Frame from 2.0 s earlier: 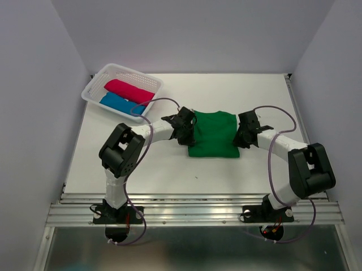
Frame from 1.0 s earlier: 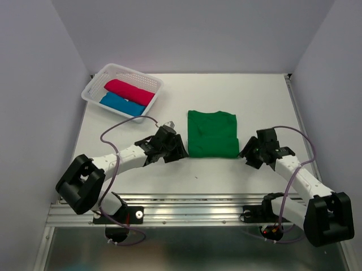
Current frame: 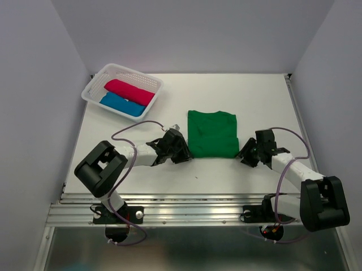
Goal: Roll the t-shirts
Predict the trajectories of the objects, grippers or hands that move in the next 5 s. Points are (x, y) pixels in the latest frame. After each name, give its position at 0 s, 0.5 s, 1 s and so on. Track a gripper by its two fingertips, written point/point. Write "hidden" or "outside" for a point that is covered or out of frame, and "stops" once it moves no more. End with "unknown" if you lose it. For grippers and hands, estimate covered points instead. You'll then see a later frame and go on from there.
green t-shirt: (213, 135) (213, 135) (213, 135) (213, 135) (214, 136) (214, 140) (213, 142) (213, 141) (213, 139) (212, 137) (213, 135)
robot's left gripper: (188, 159)/(193, 157) (189, 157)/(193, 155) (186, 157)/(191, 155) (191, 156)/(193, 155) (192, 157)/(192, 157) (190, 159)/(190, 159) (190, 158)/(190, 158) (190, 153)/(190, 153) (189, 145)/(189, 145) (189, 139)/(189, 139) (188, 137)/(188, 137)
robot's right gripper: (235, 156)/(240, 160) (236, 157)/(237, 158) (236, 157)/(236, 158) (235, 158)/(236, 158) (236, 158)/(236, 158) (239, 162)/(239, 162) (240, 160)/(240, 160) (240, 152)/(240, 152) (239, 145)/(239, 145) (237, 139)/(237, 139) (238, 139)/(238, 139)

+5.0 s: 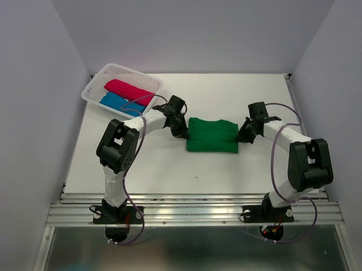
green t-shirt: (213, 135) (217, 135) (217, 135) (217, 135) (217, 138) (216, 143) (214, 145) stops
robot's left gripper: (188, 137)/(188, 137) (182, 124)/(185, 123) (199, 136)/(199, 136) (204, 136)/(204, 136) (205, 138)/(205, 138) (201, 138)/(201, 138) (200, 122)/(200, 122) (170, 113)/(170, 113) (155, 122)/(155, 122) (149, 124)/(149, 124) (147, 124)/(147, 124)
robot's right gripper: (238, 140)/(238, 140) (240, 139)/(240, 139) (241, 131)/(245, 133) (238, 133)/(238, 133) (238, 139)/(238, 139) (233, 161)/(233, 161) (234, 139)/(234, 139) (213, 144)/(213, 144) (212, 144)/(216, 143) (203, 155)/(218, 144) (206, 159)/(218, 145)

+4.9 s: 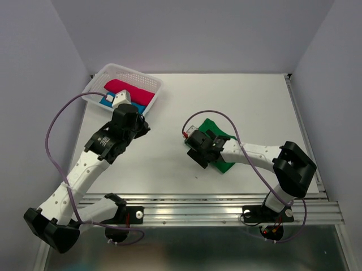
green t-shirt: (214, 145) (215, 145) (217, 143) (205, 150) (195, 157) (196, 157) (197, 158) (199, 158) stops
robot's left gripper: (147, 124)/(147, 124) (149, 124)/(149, 124) (151, 126)/(151, 126) (151, 127)/(151, 127) (155, 129)/(155, 129) (157, 130)/(157, 130) (161, 134)/(161, 134) (174, 140)/(174, 140) (186, 142)/(186, 142) (192, 140)/(192, 140) (195, 141)/(195, 141)
robot's right gripper: (206, 158)/(218, 145) (209, 158)/(217, 149) (212, 151)/(212, 151) (197, 157)/(198, 157) (187, 161)/(188, 161) (187, 159)/(188, 160) (188, 161)/(189, 162) (194, 162)/(194, 163) (197, 161)/(197, 161) (199, 160)/(200, 160) (199, 154)/(205, 160)

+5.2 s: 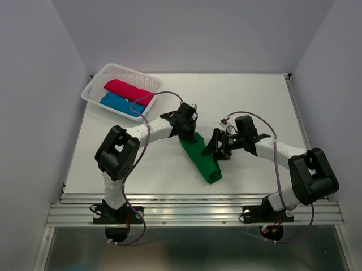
robot's left gripper: (195, 141)/(195, 141) (195, 141)/(195, 141) (195, 141)/(195, 141) (195, 140)/(195, 140) (195, 140)/(195, 140) (196, 141)/(196, 141) (196, 141)/(196, 141) (196, 141)/(196, 141) (195, 143)/(195, 143) (195, 143)/(195, 143) (188, 148)/(188, 148)
robot's right gripper: (201, 154)/(209, 158) (206, 165)/(214, 167) (203, 170)/(211, 171) (204, 170)/(205, 170) (204, 176)/(205, 177) (205, 170)/(212, 173) (216, 160)/(216, 160) (214, 176)/(214, 176) (214, 170)/(214, 170) (209, 177)/(209, 177) (212, 177)/(212, 177)

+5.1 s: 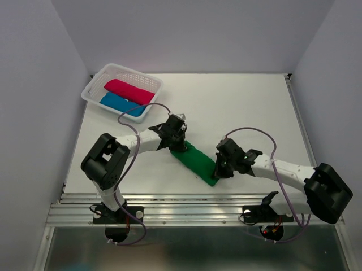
white plastic basket: (122, 92) (122, 92) (122, 92) (122, 92) (122, 92) (122, 92) (122, 92) (122, 92) (123, 93) (138, 97) (168, 103)
rolled red t-shirt: (130, 92) (130, 92) (130, 92) (130, 92) (130, 92) (130, 92) (130, 92) (130, 92) (130, 92) (143, 96) (168, 102)
rolled blue t-shirt: (122, 104) (122, 104) (122, 104) (122, 104) (122, 104) (122, 104) (122, 104) (122, 104) (124, 105) (140, 109) (170, 116)
robot's left gripper: (185, 150)/(185, 150) (173, 155)/(174, 155) (178, 144)/(178, 144) (187, 159)/(187, 159) (188, 149)/(188, 149) (178, 158)/(178, 158) (171, 117)/(176, 116) (149, 102)/(165, 103) (142, 104)/(157, 106) (167, 109)/(178, 111) (213, 114)/(223, 116)
robot's right gripper: (213, 176)/(213, 176) (221, 164)/(221, 164) (212, 154)/(213, 154) (202, 158)/(203, 158) (211, 151)/(212, 151) (215, 163)/(217, 164) (209, 136)/(221, 138) (207, 139)/(225, 142) (208, 142)/(227, 145) (208, 142)/(227, 145) (216, 141)/(234, 146)

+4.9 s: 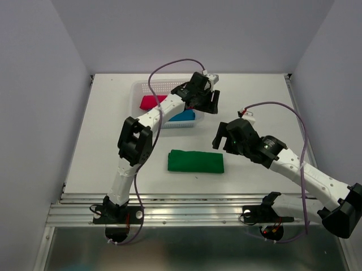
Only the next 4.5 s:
green t-shirt: (196, 161) (196, 161) (196, 161) (196, 161) (197, 161) (199, 161) (200, 161) (200, 161) (200, 161) (199, 147)
robot's left gripper: (207, 109)/(217, 112) (212, 106)/(222, 109) (169, 119)/(184, 119) (162, 163)/(176, 158) (165, 166)/(178, 161) (173, 165)/(182, 161) (174, 165)/(184, 161) (176, 165)/(184, 162) (179, 164)/(179, 164) (178, 149)/(178, 149)
robot's right gripper: (214, 141)/(232, 146) (217, 145)/(235, 150) (218, 156)/(234, 163) (215, 158)/(230, 165) (214, 158)/(229, 165) (214, 158)/(229, 165) (215, 162)/(226, 167) (213, 159)/(224, 165) (219, 162)/(221, 163) (218, 148)/(220, 149)

